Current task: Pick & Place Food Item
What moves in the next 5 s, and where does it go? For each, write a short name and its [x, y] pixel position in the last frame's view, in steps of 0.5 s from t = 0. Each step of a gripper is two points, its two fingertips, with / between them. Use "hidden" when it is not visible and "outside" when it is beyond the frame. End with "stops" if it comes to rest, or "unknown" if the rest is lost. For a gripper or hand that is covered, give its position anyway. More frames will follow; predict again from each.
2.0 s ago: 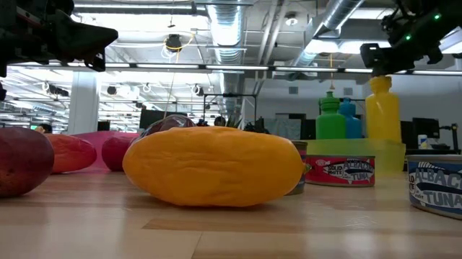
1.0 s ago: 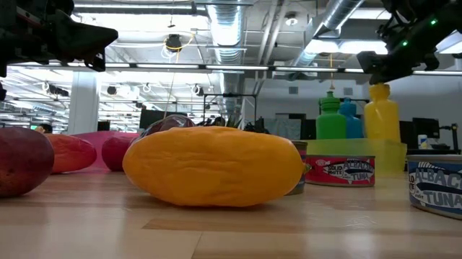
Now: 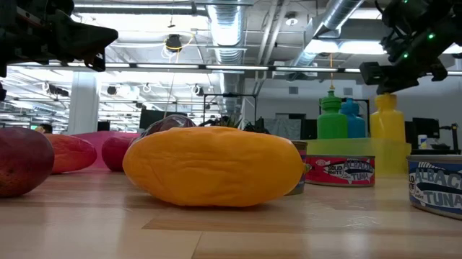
robot's left gripper: [117, 34]/[117, 34] [117, 34]/[117, 34] [117, 34]/[117, 34] [115, 8]/[115, 8] outside outside outside [159, 16]/[162, 12] [143, 81]/[155, 76] [118, 101]/[138, 101] [116, 101]/[138, 100]
robot's right gripper: [379, 94]/[383, 93] [373, 94]/[386, 94] [368, 74]/[385, 74] [364, 51]/[381, 53] [356, 36]/[370, 40] [340, 4]/[347, 16] outside/[344, 9] outside/[344, 11] [340, 1]/[345, 14] stops

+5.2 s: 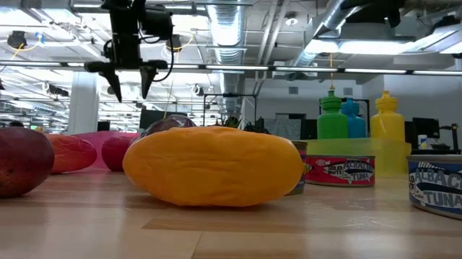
robot's left gripper: [123, 104]/[145, 101] [134, 137]/[154, 127] [124, 147]/[144, 136] [120, 147]/[141, 137] [115, 144]/[138, 136] [121, 131]/[142, 121] [162, 75]/[175, 55] [187, 14]/outside [185, 11]/outside [153, 60]/[174, 49] [114, 99]/[141, 100]

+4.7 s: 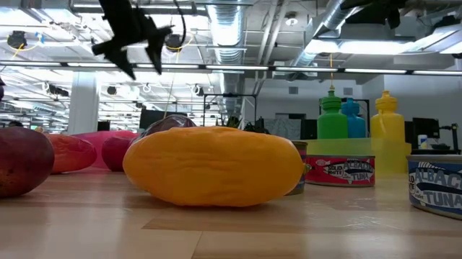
coral red water bottle: [121, 146] [121, 146] [121, 146] [121, 146] [121, 146] [121, 146] [123, 143] [128, 134] [160, 75] [187, 48] [211, 42]
dark red mango: [13, 162] [13, 162] [13, 162] [13, 162] [15, 162] [23, 162] stops
robot's left gripper: [135, 83]/[159, 79] [103, 104]/[133, 106] [91, 114]/[123, 116] [93, 114]/[126, 116] [97, 123]/[129, 122] [95, 142]/[126, 138] [93, 153]/[122, 149] [105, 144]/[130, 139] [155, 85]/[170, 69] [196, 46]/[203, 23] [226, 32]/[230, 9]
robot's right gripper: [341, 10]/[346, 22] [341, 10]/[346, 23] [342, 12]/[347, 25] [342, 11]/[347, 24] [342, 11]/[347, 24] [342, 11]/[347, 24] [342, 11]/[347, 24] [342, 11]/[347, 24] [341, 6]/[346, 20] outside/[318, 1] outside

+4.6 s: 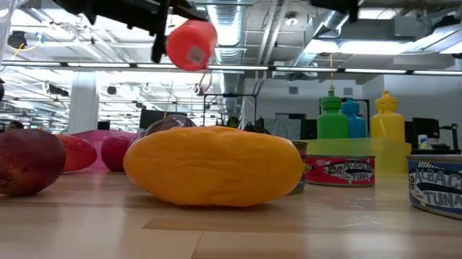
coral red water bottle: [192, 45] [215, 41] [239, 37] [245, 37] [246, 37] [247, 37] [248, 38] [249, 39] [255, 42] [287, 50] [335, 73]
robot's left gripper: [204, 42]/[210, 19] [230, 28]/[234, 6] [254, 26]/[256, 3] [257, 22]/outside [258, 22]/[261, 1] [258, 22]/[261, 1] [259, 21]/[262, 1] [259, 25]/[263, 5] [258, 25]/[263, 5] [231, 16]/outside [212, 15]/outside
robot's right gripper: outside/[307, 2] outside outside/[263, 10] outside/[258, 17] outside/[258, 14] outside/[258, 10] outside/[259, 13] [255, 2]/[254, 15] outside/[252, 4] [287, 12]/[287, 15] [340, 33]/[341, 34]

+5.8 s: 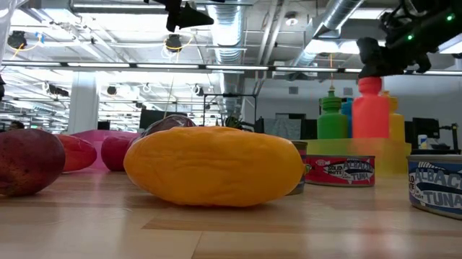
coral red water bottle: [370, 122] [375, 132] stops
robot's left gripper: [214, 20]/outside [214, 20]/outside [213, 20]/outside [184, 16]/outside [115, 81]/[124, 68] [69, 98]/[83, 95] [44, 93]/[75, 96] [21, 110]/[61, 116] [23, 130]/[63, 133] [25, 137]/[49, 139] [36, 137]/[42, 138]
robot's right gripper: [360, 77]/[363, 78] [362, 88]/[367, 89] [355, 83]/[369, 85] [353, 38]/[368, 42] [353, 32]/[367, 36] [353, 35]/[368, 39] [354, 40]/[369, 44] stops

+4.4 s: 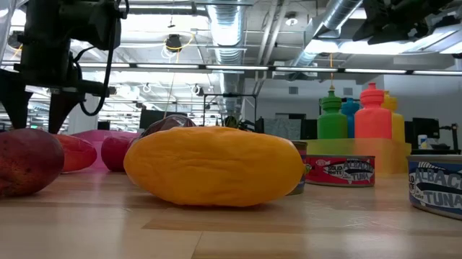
small golden-yellow food item: hidden hidden [40, 143] [55, 125] [127, 56] hidden hidden hidden hidden hidden hidden
robot's left gripper: [23, 136]/[51, 139] [33, 137]/[42, 138] [37, 137]/[41, 138] [44, 119]/[48, 119] [129, 40]/[131, 39] outside outside outside outside outside outside

